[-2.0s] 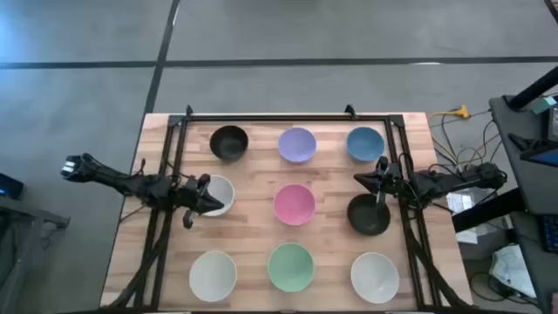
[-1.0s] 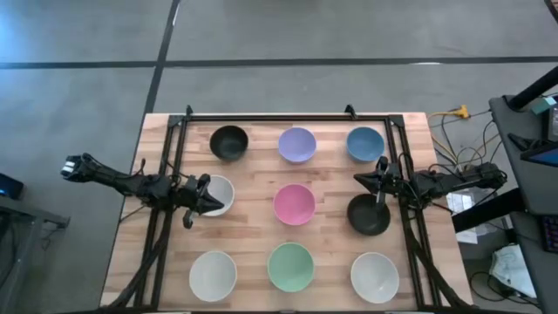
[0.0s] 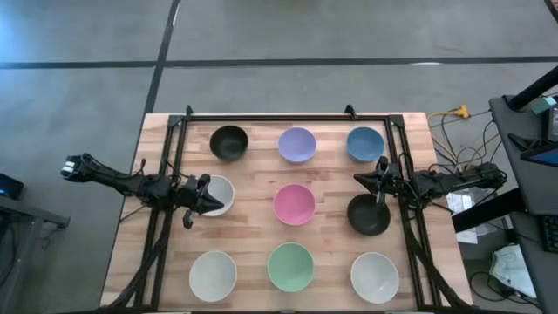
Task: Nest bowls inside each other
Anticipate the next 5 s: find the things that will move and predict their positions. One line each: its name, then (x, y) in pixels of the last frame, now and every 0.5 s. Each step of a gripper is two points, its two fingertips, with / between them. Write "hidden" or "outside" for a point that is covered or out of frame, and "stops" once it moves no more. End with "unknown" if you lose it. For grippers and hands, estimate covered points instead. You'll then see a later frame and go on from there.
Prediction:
robot's left gripper: (224, 208)/(224, 208) (224, 208)/(224, 208) (224, 208)/(224, 208) (224, 208)/(224, 208) (224, 208)/(224, 208) (224, 208)/(224, 208) (207, 150)/(207, 150) (185, 124)/(185, 124) (174, 111)/(174, 111) (169, 110)/(169, 110) (170, 110)/(170, 110)
robot's right gripper: (353, 176)/(353, 176) (353, 176)/(353, 176) (353, 176)/(353, 176) (353, 176)/(353, 176) (356, 168)/(356, 168) (365, 156)/(365, 156) (378, 145)/(378, 145) (351, 148)/(351, 148) (359, 180)/(362, 171) (357, 172)/(361, 162) (352, 157)/(359, 150)

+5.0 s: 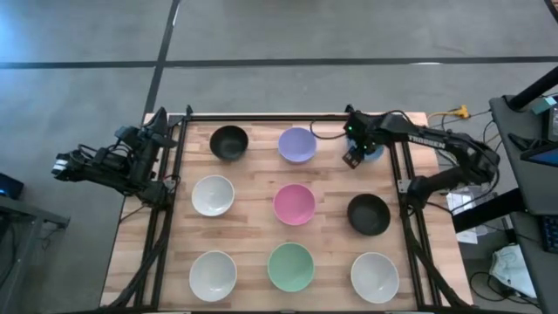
blue bowl: (365, 145) (365, 145) (361, 140) (328, 139) (296, 152) (284, 194) (292, 198) (294, 200) stops
robot's right gripper: (352, 157)/(359, 150) (348, 164)/(354, 158) (348, 154)/(348, 154) (335, 141)/(335, 141) (305, 180)/(305, 180) (295, 211)/(295, 211) (303, 217)/(303, 217) (306, 218)/(306, 218) (305, 220)/(305, 220) stops

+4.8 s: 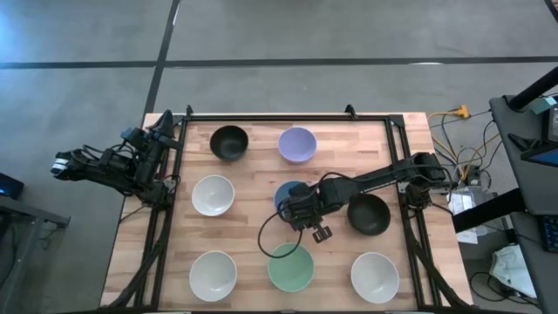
purple bowl: (297, 145) (297, 145) (297, 145) (297, 145) (297, 145) (297, 145) (301, 142) (303, 138) (302, 136) (296, 148) (292, 188)
robot's right gripper: (302, 220)/(302, 219) (302, 221)/(302, 221) (305, 212)/(305, 212) (293, 171)/(293, 170) (298, 164)/(299, 159) (300, 166)/(300, 158) (299, 159)/(299, 158) (300, 157)/(300, 157) (300, 150)/(300, 150) (297, 159)/(297, 159) (306, 208)/(306, 207)

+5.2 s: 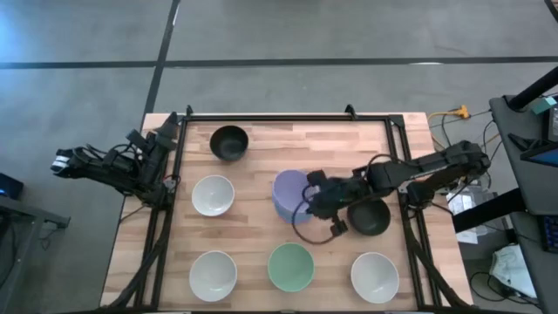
robot's left gripper: (181, 115)/(181, 115) (188, 121)/(188, 121) (193, 124)/(193, 124) (193, 124)/(193, 124) (193, 124)/(193, 124) (193, 124)/(193, 124) (193, 124)/(193, 124) (198, 130)/(198, 130) (229, 159)/(229, 159) (242, 150)/(242, 150) (246, 149)/(249, 153)
robot's right gripper: (306, 212)/(306, 212) (307, 214)/(307, 214) (305, 216)/(305, 216) (305, 217)/(305, 216) (306, 217)/(306, 216) (306, 218)/(306, 218) (306, 221)/(305, 218) (311, 211)/(309, 206) (318, 167)/(318, 164) (324, 147)/(324, 145) (316, 141)/(316, 140)

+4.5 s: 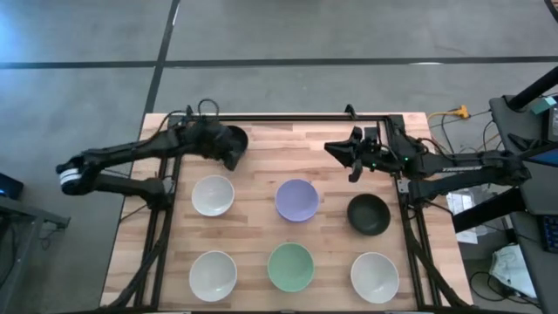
black bowl: (228, 143) (228, 143) (228, 143) (243, 149) (279, 167) (290, 196) (294, 191) stops
robot's left gripper: (242, 150)/(242, 150) (246, 149)/(249, 153) (239, 156)/(241, 158) (248, 155)/(248, 155) (270, 185)/(270, 185) (293, 216)/(293, 216) (305, 208)/(305, 208) (308, 210)/(308, 210) (306, 217)/(306, 217) (303, 213)/(303, 213) (301, 213)/(301, 213)
robot's right gripper: (324, 147)/(324, 145) (316, 141)/(316, 140) (316, 140)/(316, 139) (315, 150)/(315, 148) (343, 159)/(342, 157) (375, 166)/(374, 164) (375, 165)/(374, 163) (374, 162)/(373, 160) (372, 164)/(371, 162) (371, 164)/(370, 163) (368, 167)/(367, 165)

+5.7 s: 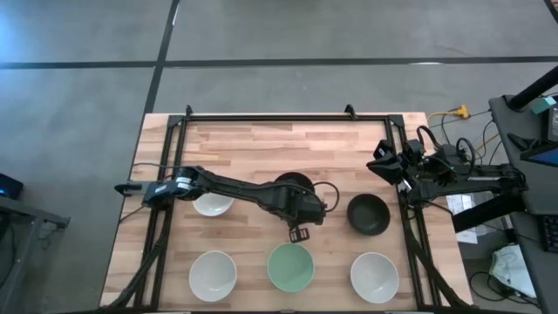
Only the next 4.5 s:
black bowl: (369, 215) (369, 215) (369, 215) (369, 215) (369, 215) (369, 215) (365, 216) (356, 220) (307, 175) (292, 178)
robot's left gripper: (300, 212)/(301, 215) (298, 204)/(301, 213) (262, 197)/(264, 207) (257, 200)/(257, 207) (235, 183)/(235, 188) stops
robot's right gripper: (368, 167)/(367, 165) (368, 167)/(367, 165) (361, 168)/(360, 167) (338, 171)/(337, 169) (371, 184)/(376, 181) (370, 196)/(374, 190) (367, 202)/(369, 197) (361, 206)/(361, 206) (318, 164)/(318, 164) (310, 178)/(310, 178)

